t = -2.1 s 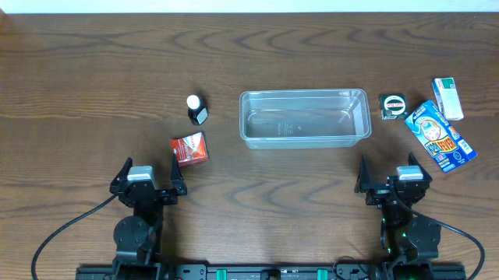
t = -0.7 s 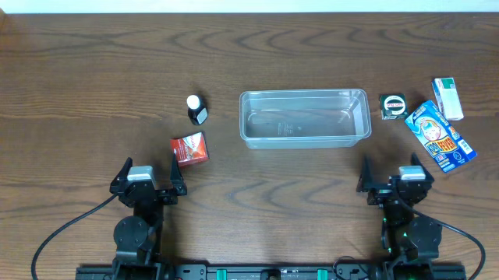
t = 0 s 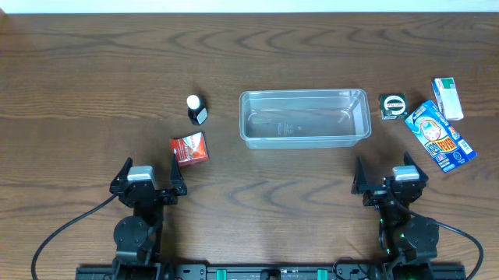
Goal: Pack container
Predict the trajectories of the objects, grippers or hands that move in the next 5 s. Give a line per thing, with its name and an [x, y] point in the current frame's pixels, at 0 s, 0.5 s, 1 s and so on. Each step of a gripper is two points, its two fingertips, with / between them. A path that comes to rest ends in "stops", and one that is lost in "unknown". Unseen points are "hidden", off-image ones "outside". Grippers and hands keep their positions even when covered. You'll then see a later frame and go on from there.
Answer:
robot's right gripper: [358, 158]/[402, 154] [362, 152]/[407, 148] [426, 206]/outside [440, 121]/outside [441, 91]/outside [449, 92]/outside [432, 107]/[470, 97] [437, 106]/[476, 97] [447, 115]/[483, 110] [444, 133]/[472, 128] [440, 132]/[465, 126]

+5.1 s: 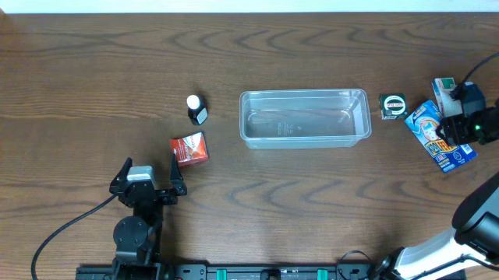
blue Kool Fever box: [441, 136] [442, 135] [439, 122] [420, 109] [376, 94] [331, 80] [325, 95] [324, 104] [326, 107] stops
robot's right gripper: [438, 132]/[460, 126] [441, 127]/[451, 125] [440, 126]/[446, 125] [434, 94]/[439, 92] [387, 77]/[389, 75] [336, 74]/[336, 74] [328, 90]/[328, 89] [324, 100]/[324, 98] [331, 101]/[331, 98] stops

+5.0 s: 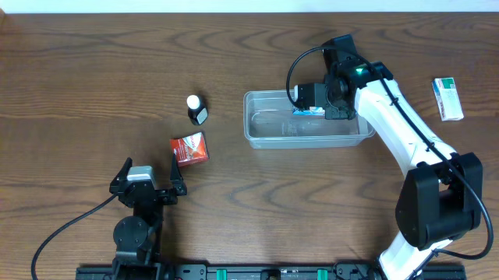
blue Kool Fever box: [325, 108] [323, 106] [323, 106] [323, 105] [324, 108] [325, 114] [325, 119] stops
robot's right gripper: [331, 103]/[331, 100] [331, 112]/[333, 90] [323, 115]/[327, 91] [314, 93]/[320, 82] [323, 81]/[323, 81] [327, 98]/[327, 98] [321, 107]/[321, 107] [288, 113]/[288, 113] [280, 124]/[280, 124] [280, 126]/[280, 126] [281, 118]/[281, 118]

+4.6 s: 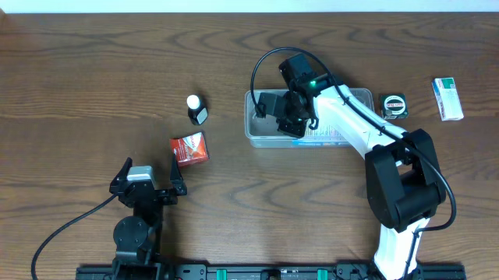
robot's right gripper: [281, 126]/[281, 126] [281, 118]/[281, 118] [280, 121]/[280, 121] [281, 119]/[281, 119] [283, 125]/[283, 125] [294, 126]/[294, 126] [284, 102]/[284, 102] [337, 77]/[338, 77] [397, 98]/[400, 98] [383, 125]/[383, 125] [370, 117]/[370, 117]

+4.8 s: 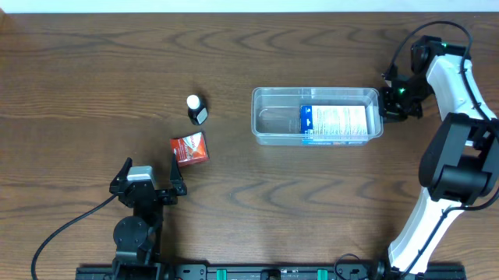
white and green medicine box: hidden hidden [448, 99] [448, 99] [448, 99] [448, 99] [448, 99] [448, 99] [447, 100] [444, 94] [418, 68]
robot's right gripper: [378, 121]/[378, 121] [369, 115]/[369, 115] [396, 89]/[412, 89] [415, 89]/[452, 88] [441, 104]/[473, 106] [434, 107]/[465, 106] [435, 95]/[466, 93] [434, 94]/[464, 94] [434, 98]/[451, 98] [438, 99]/[451, 99] [395, 62]/[414, 53]

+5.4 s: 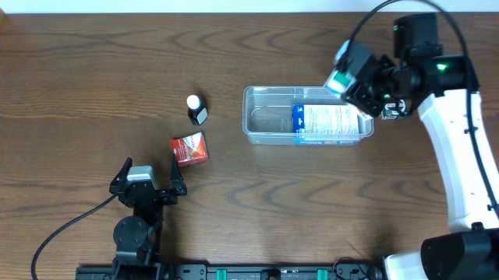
white and green medicine box: [352, 96] [347, 101] [342, 106] [338, 110] [338, 111] [338, 114] [341, 111] [340, 110] [337, 110] [337, 106] [337, 105]
robot's right gripper: [340, 101]/[350, 86] [330, 114]/[336, 100] [333, 122]/[336, 109] [332, 117]/[334, 104] [332, 116]/[334, 102] [333, 122]/[334, 108] [338, 117]/[338, 103] [336, 117]/[337, 101] [335, 122]/[337, 95] [326, 98]/[343, 71] [407, 94]/[447, 91]

